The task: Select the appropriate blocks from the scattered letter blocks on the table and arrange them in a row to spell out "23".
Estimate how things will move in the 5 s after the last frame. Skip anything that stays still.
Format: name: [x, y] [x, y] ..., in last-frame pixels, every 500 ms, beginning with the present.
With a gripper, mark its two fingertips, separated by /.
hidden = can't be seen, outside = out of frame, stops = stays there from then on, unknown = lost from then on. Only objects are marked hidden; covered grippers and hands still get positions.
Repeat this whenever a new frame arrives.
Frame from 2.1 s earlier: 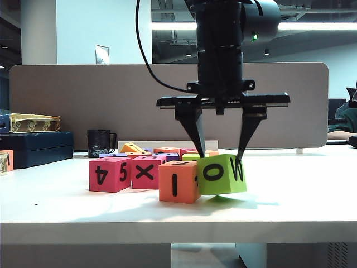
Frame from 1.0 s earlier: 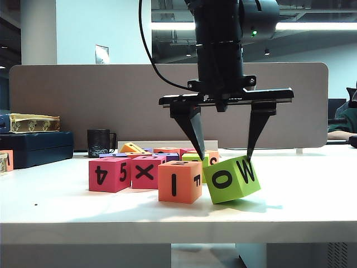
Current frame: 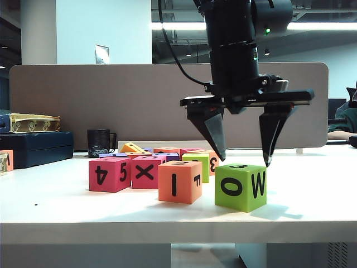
green block with 3, O and W: [240, 187] [240, 187] [240, 187] [239, 187] [234, 185] [229, 183] [219, 182] [206, 179] stops
orange block with 2, I and F: [180, 182] [180, 182] [180, 182] [180, 182] [180, 182] [180, 182] [180, 182] [169, 182] stops
robot's left gripper: [225, 160]/[267, 166] [262, 154]/[278, 155] [282, 170]/[285, 171] [278, 190]/[281, 191] [259, 185]/[261, 186] [271, 182]/[274, 183] [251, 175]/[253, 176] [229, 170]/[231, 170] [239, 122]/[242, 122] [146, 135]/[148, 136] [135, 163]/[136, 164]

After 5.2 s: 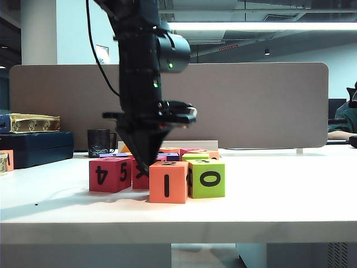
pink block with X: [149, 173] [142, 167] stops
yellow letter block: [132, 156] hidden [125, 159] stops
robot's left gripper: [147, 174]/[149, 174] [144, 174]/[146, 174] [154, 138]/[155, 138] [159, 139]/[161, 139] [173, 169]/[174, 169] [180, 171]/[181, 171] [180, 181]/[182, 182] [173, 181]/[175, 181] [140, 156]/[141, 156] [137, 163]/[139, 163] [151, 169]/[152, 169]

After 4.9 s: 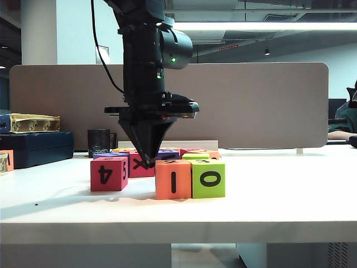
green block with 3, O and W: [206, 179] [213, 179] [222, 179] stops
orange block with 2, I and F: [173, 179] [179, 179] [187, 179] stops
robot's left gripper: [151, 167]/[152, 167] [159, 180]/[160, 180] [161, 178]/[162, 179] [127, 148]/[128, 148] [115, 1]/[116, 1] outside outside outside outside outside outside

